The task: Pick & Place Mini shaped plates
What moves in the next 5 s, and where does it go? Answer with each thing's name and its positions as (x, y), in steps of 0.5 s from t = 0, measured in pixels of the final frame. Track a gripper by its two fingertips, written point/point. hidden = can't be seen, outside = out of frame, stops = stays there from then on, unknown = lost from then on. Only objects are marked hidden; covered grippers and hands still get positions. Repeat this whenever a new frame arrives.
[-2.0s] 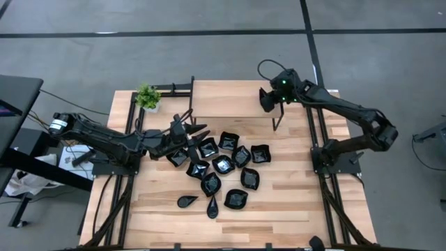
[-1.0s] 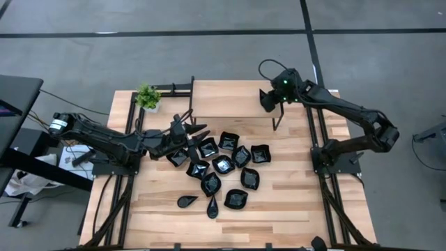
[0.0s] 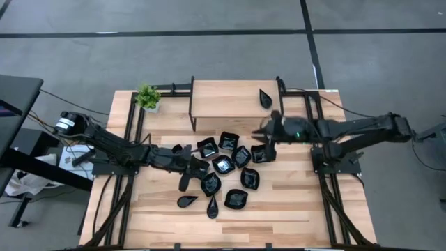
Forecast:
robot's left gripper: (207, 168)/(207, 173) (206, 179)/(205, 184) (202, 178)/(202, 182) (203, 177)/(203, 181) (205, 167)/(205, 171) (199, 173)/(200, 176) (191, 187)/(191, 192) (186, 191)/(186, 195) (187, 194)/(187, 198) stops
robot's right gripper: (251, 138)/(252, 134) (254, 167)/(254, 163) (256, 172)/(256, 168) (256, 171)/(255, 166) (281, 181)/(280, 176) (291, 178)/(290, 173) (283, 174)/(282, 169) (278, 178)/(277, 173) (274, 182)/(273, 178) (277, 187)/(275, 183) (278, 189)/(277, 185)

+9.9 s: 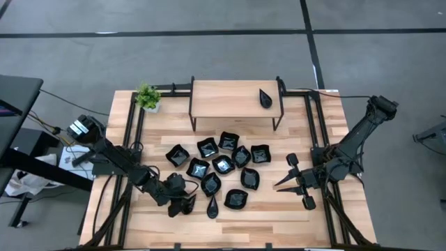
black teardrop-shaped mini dish: (188, 205) (189, 205) (189, 207) (190, 208) (190, 208) (190, 208) (190, 209) (192, 208) (197, 201) (211, 172) (232, 154)
robot's left gripper: (189, 196)/(189, 201) (189, 199)/(189, 203) (189, 201)/(189, 203) (191, 200)/(191, 204) (193, 201)/(193, 206) (192, 204)/(193, 205) (193, 205)/(193, 205) (194, 205)/(194, 206) (200, 196)/(200, 197) (214, 163)/(214, 164) (235, 148)/(235, 149)
robot's right gripper: (278, 189)/(276, 184) (278, 189)/(276, 184) (278, 189)/(276, 184) (278, 189)/(276, 184) (278, 189)/(276, 184) (278, 189)/(276, 184) (278, 189)/(276, 184) (278, 189)/(276, 184) (271, 175)/(270, 171) (256, 169)/(256, 164) (248, 159)/(249, 156)

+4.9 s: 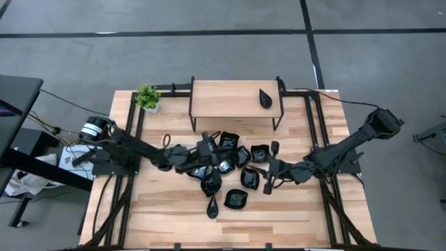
black teardrop-shaped mini dish: (231, 155) (235, 150) (235, 148) stops
robot's left gripper: (233, 150)/(233, 150) (235, 144)/(235, 145) (236, 144)/(236, 145) (235, 141)/(235, 142) stops
robot's right gripper: (248, 163)/(248, 159) (249, 154)/(251, 150) (245, 150)/(250, 141) (243, 148)/(247, 140) (244, 152)/(247, 144) (237, 152)/(241, 144) (237, 149)/(240, 143) (236, 147)/(238, 141) (239, 147)/(241, 141) (234, 147)/(236, 142) (236, 144)/(238, 139)

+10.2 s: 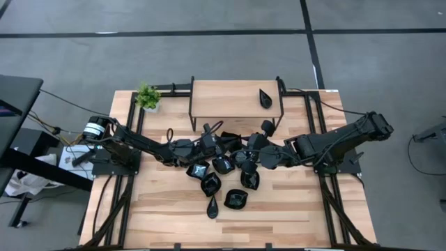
black teardrop-shaped mini dish: (235, 144) (232, 149) (223, 164) (220, 168) stops
robot's left gripper: (235, 140)/(235, 141) (234, 139)/(235, 142) (230, 141)/(232, 147) (199, 156)/(200, 161) (191, 157)/(191, 163) stops
robot's right gripper: (239, 141)/(241, 137) (239, 140)/(241, 138) (243, 141)/(243, 140) (242, 160)/(242, 158) (231, 167)/(231, 166) (229, 171)/(229, 166) (229, 173)/(230, 166) (231, 177)/(231, 169) (231, 179)/(232, 172) (232, 179)/(233, 173) (232, 176)/(232, 171)

